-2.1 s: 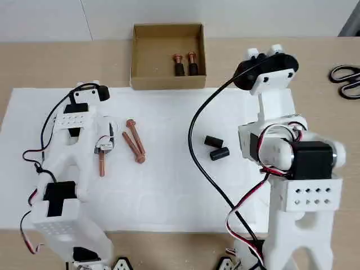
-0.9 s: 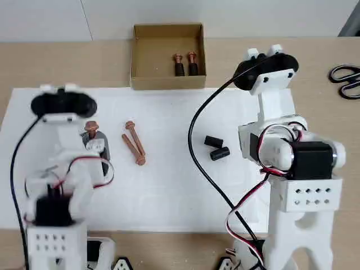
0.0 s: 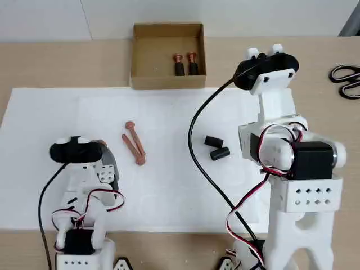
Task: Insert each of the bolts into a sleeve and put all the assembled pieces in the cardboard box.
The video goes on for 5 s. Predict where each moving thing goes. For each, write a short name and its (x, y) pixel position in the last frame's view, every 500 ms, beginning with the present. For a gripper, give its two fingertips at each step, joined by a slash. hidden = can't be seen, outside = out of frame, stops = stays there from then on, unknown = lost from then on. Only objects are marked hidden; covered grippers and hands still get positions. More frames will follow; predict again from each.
copper bolt: (102, 154) hidden hidden hidden hidden hidden hidden hidden hidden (93, 160) (80, 135)
left gripper: (97, 146)/(105, 145) (96, 145)/(104, 143) (96, 145)/(104, 143) (96, 145)/(104, 143) (96, 145)/(104, 143) (96, 145)/(104, 143) (96, 145)/(104, 143) (97, 145)/(105, 143) (95, 144)/(103, 143) (89, 150)/(97, 148) (74, 128)/(82, 126)
right gripper: (247, 132)/(260, 132) (247, 132)/(260, 132) (247, 132)/(260, 132) (247, 132)/(260, 132) (247, 132)/(260, 132) (247, 132)/(260, 132) (247, 132)/(260, 132) (247, 133)/(259, 133) (245, 132)/(258, 132) (250, 125)/(264, 125) (256, 124)/(270, 122)

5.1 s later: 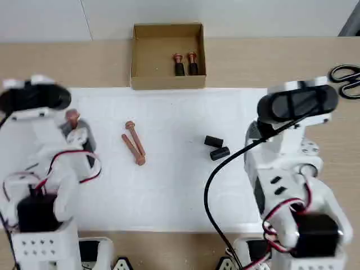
copper bolt: (76, 129) (125, 107) (165, 91) (169, 98) (173, 105) (176, 111) (178, 113) (179, 115) (178, 116) (177, 117) (178, 121)
left gripper: (70, 122)/(79, 120) (120, 100)/(130, 100) (161, 85)/(171, 86) (165, 91)/(175, 92) (169, 98)/(179, 99) (172, 104)/(183, 105) (174, 106)/(184, 107) (175, 108)/(185, 109) (174, 109)/(185, 111) (173, 110)/(184, 112) (174, 115)/(184, 116)
right gripper: (256, 124)/(271, 122) (217, 136)/(230, 132) (186, 146)/(197, 141) (184, 147)/(196, 142) stops

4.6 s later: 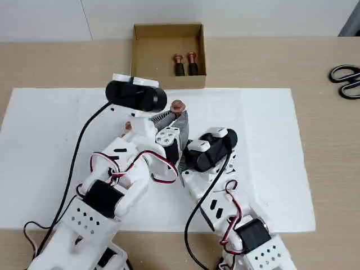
copper bolt: (177, 117) (178, 122) (179, 134) (182, 141) hidden hidden hidden hidden (168, 64) hidden (169, 66)
left gripper: (173, 111)/(184, 112) (174, 116)/(184, 118) (175, 129)/(186, 130) (173, 132)/(190, 135) (140, 125)/(180, 131) (85, 135)/(126, 138) (74, 139)/(115, 141) (67, 142)/(107, 142) stops
right gripper: (183, 148)/(195, 142) (183, 148)/(195, 142) (182, 148)/(193, 143) (183, 148)/(194, 143) (187, 148)/(199, 143) (203, 134)/(215, 130) (184, 88)/(195, 85) (169, 64)/(179, 62) (164, 67)/(176, 64) (170, 57)/(186, 54) (192, 63)/(208, 60)

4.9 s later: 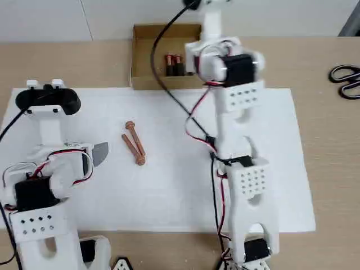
black sleeve: (214, 142) (214, 142) (214, 142) (214, 142) hidden hidden hidden hidden (220, 139) stops
right gripper: (190, 56)/(206, 54) (201, 89)/(217, 86) (211, 122)/(227, 116) (215, 151)/(226, 140) (211, 150)/(220, 138) (207, 147)/(215, 135) (208, 147)/(216, 135) (211, 145)/(219, 134) (213, 143)/(222, 133) (214, 141)/(223, 133) (214, 140)/(223, 132)

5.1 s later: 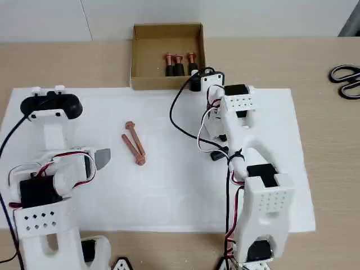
copper bolt: (136, 138) (136, 138) (136, 138) (136, 138) (136, 138) (136, 138) (136, 134) (137, 125) (134, 99) (116, 83) (120, 96)
black sleeve: (220, 137) (223, 133) (226, 133) (227, 133) (227, 133) (227, 133) (227, 133) (227, 131) (233, 125) (245, 130) hidden
left gripper: (71, 147)/(110, 150) (71, 147)/(110, 150) (91, 130)/(121, 123) (119, 144)/(141, 134) (126, 135)/(139, 128) (129, 133)/(137, 130) (131, 130)/(138, 127) (132, 121)/(139, 118) (128, 92)/(136, 90) (111, 76)/(120, 73) (115, 91)/(124, 88)
right gripper: (214, 140)/(223, 132) (217, 136)/(226, 128) (219, 134)/(229, 128) (220, 134)/(230, 128) (220, 134)/(230, 128) (220, 134)/(230, 128) (220, 134)/(230, 128) (221, 132)/(231, 126) (226, 126)/(238, 121) (236, 137)/(249, 133) (223, 152)/(236, 147)

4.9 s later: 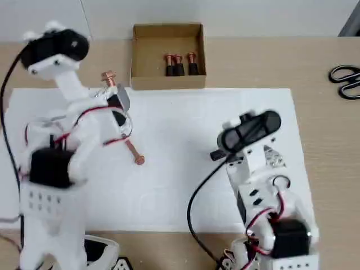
copper bolt: (114, 94) (144, 104) (173, 113) (173, 117) (172, 121) (175, 125) (177, 132) (176, 141) (174, 150) (178, 158) (189, 160)
left gripper: (109, 89)/(118, 86) (139, 99)/(149, 97) (169, 108)/(179, 109) (168, 111)/(179, 112) (167, 115)/(178, 115) (170, 119)/(181, 119) (172, 126)/(183, 127) (171, 136)/(182, 137) (169, 145)/(181, 146) (165, 150)/(182, 155) (129, 143)/(153, 143)
right gripper: (228, 151)/(241, 146) (203, 157)/(215, 152) (178, 163)/(190, 157) (178, 163)/(189, 157) (178, 163)/(189, 156) (179, 163)/(190, 156) (179, 163)/(190, 157) (178, 163)/(189, 157) (176, 164)/(188, 158) (176, 164)/(188, 158) (185, 162)/(197, 157)

